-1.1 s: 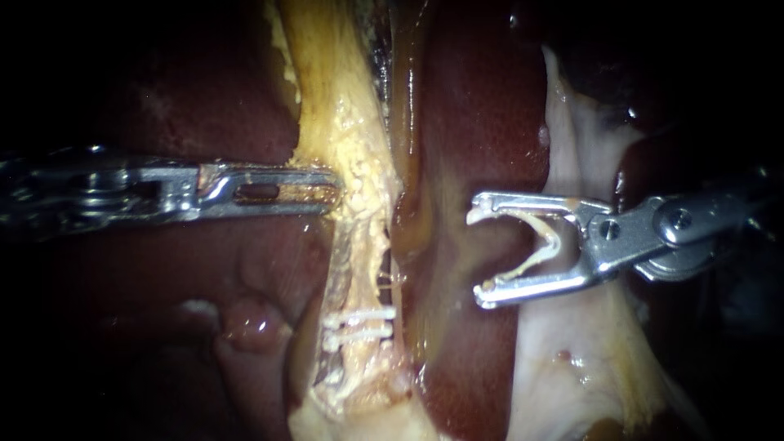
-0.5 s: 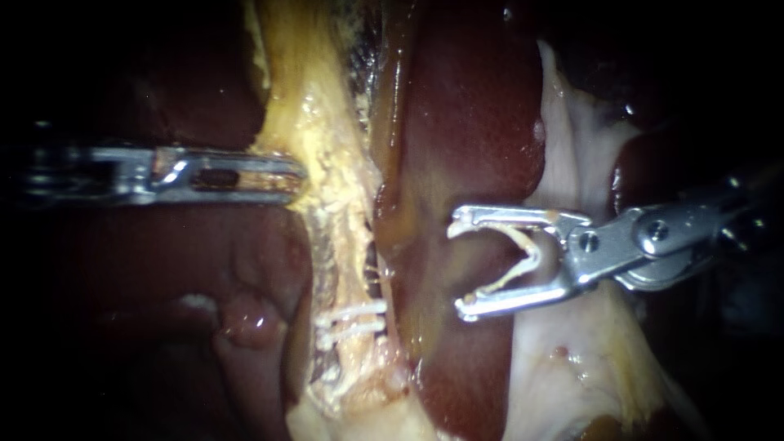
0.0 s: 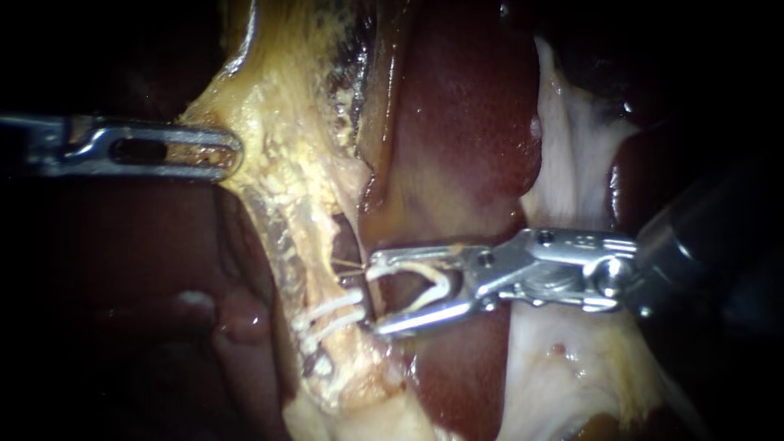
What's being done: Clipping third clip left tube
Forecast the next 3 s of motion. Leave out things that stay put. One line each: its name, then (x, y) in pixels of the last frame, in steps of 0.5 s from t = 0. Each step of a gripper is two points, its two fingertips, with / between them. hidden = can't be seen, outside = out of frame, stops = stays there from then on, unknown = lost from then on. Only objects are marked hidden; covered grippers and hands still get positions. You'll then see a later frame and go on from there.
white surgical clip: (410, 292) (370, 281) (353, 283) (341, 298) (326, 296) (316, 271) (306, 245)
white surgical clip: (331, 307) (328, 308) (327, 310) (326, 311) (323, 307) (322, 297) (321, 287)
white surgical clip: (336, 327) (333, 327) (332, 329) (331, 329) (328, 324) (328, 316) (327, 307)
right gripper: (371, 257)/(375, 332) (338, 256)/(335, 318) (327, 258)/(317, 319) (316, 275)/(306, 336) (301, 275)/(291, 330) (286, 259)/(277, 292) (271, 244)/(263, 254)

